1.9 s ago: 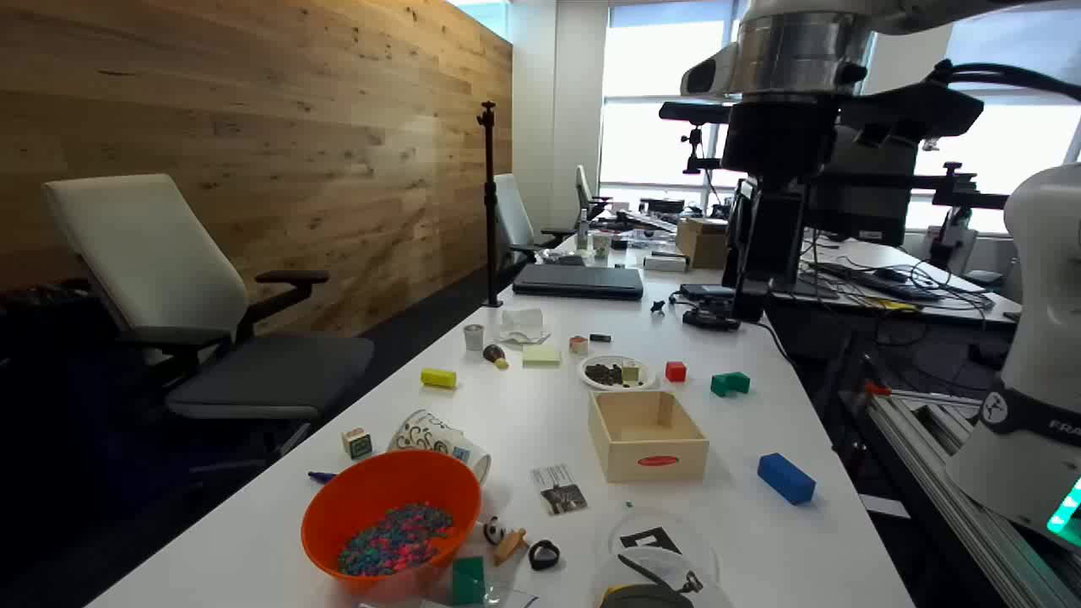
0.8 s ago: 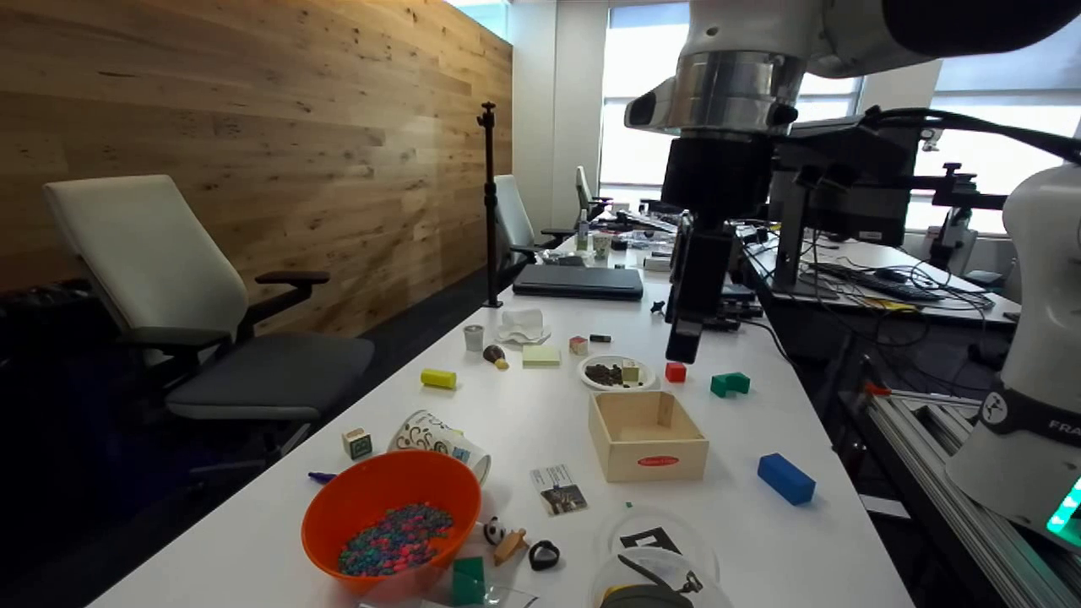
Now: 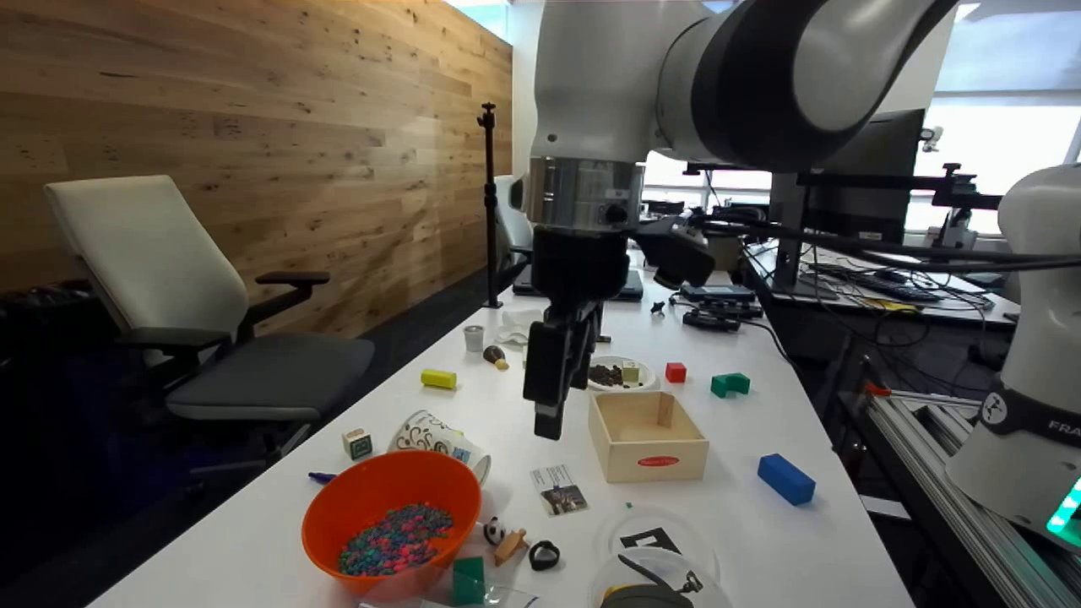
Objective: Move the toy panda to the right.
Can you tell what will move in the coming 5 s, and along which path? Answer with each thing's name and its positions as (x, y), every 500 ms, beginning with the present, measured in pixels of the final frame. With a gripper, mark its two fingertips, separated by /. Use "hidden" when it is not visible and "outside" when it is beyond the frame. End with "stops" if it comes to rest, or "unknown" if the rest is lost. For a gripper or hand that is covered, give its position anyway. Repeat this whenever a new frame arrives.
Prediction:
gripper: (574, 386)/(547, 431) (554, 419)/(523, 470) (554, 418)/(526, 469) (547, 430)/(531, 479) (545, 465)/(539, 511) (521, 473)/(507, 517) (516, 473)/(501, 516) (519, 472)/(508, 519) (519, 480)/(515, 533) (507, 485)/(501, 539) (506, 483)/(497, 533)

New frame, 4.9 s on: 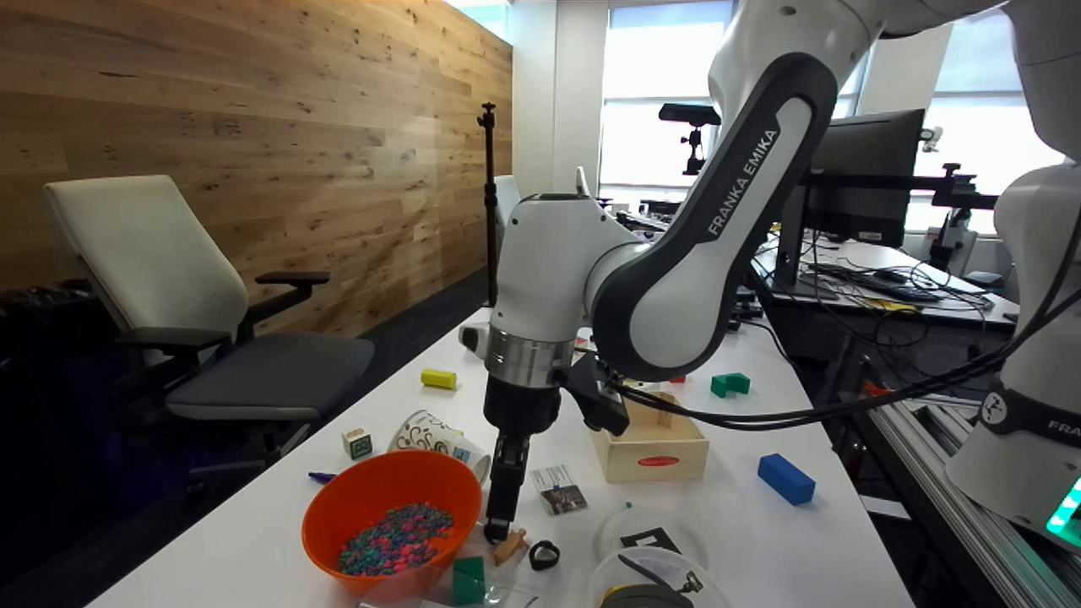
black and white toy panda: (495, 530) (495, 530) (495, 530) (495, 530) (495, 530) (494, 530) (487, 525) (483, 517) (507, 490) (508, 432) (508, 409)
gripper: (506, 483)/(497, 534) (506, 488)/(497, 533) (501, 498)/(492, 542) (496, 499)/(487, 535) (497, 499)/(488, 537) (496, 513)/(490, 541) (491, 518)/(487, 534) (491, 508)/(487, 524) (521, 477)/(517, 491) (524, 423)/(518, 433) (524, 403)/(514, 410)

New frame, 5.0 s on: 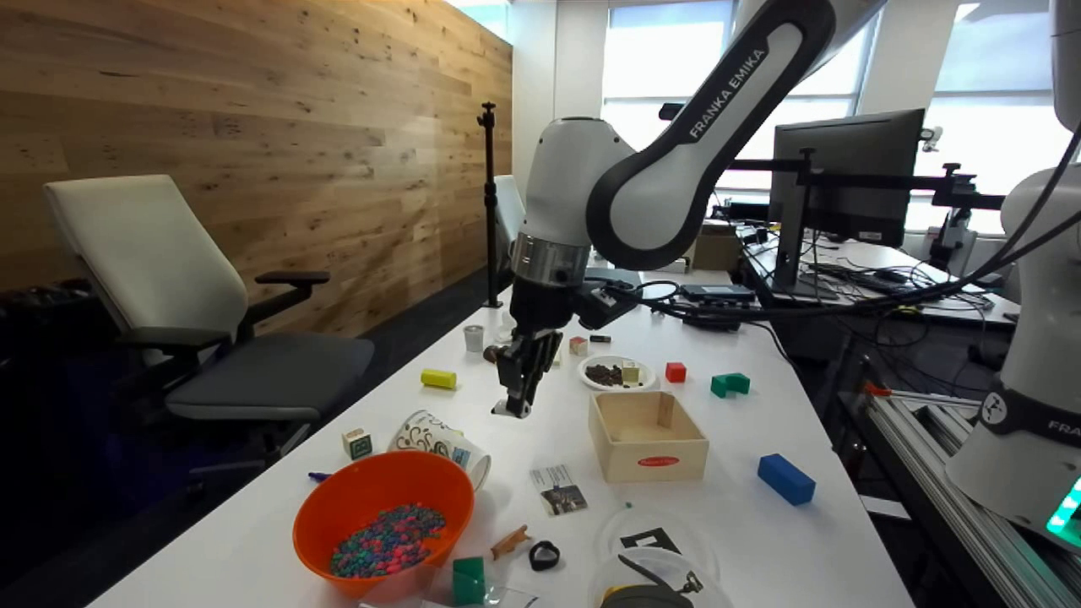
black and white toy panda: (508, 409) (501, 402) (493, 395) (487, 390) (487, 404) (488, 419) (486, 429) stops
gripper: (524, 403)/(514, 410) (518, 385)/(505, 390) (506, 380)/(491, 383) (500, 389)/(485, 391) (498, 404)/(483, 406) (499, 421)/(483, 423) (497, 424)/(478, 426) (500, 404)/(453, 407) (512, 335)/(462, 340) (602, 258)/(566, 279) (609, 201)/(588, 218)

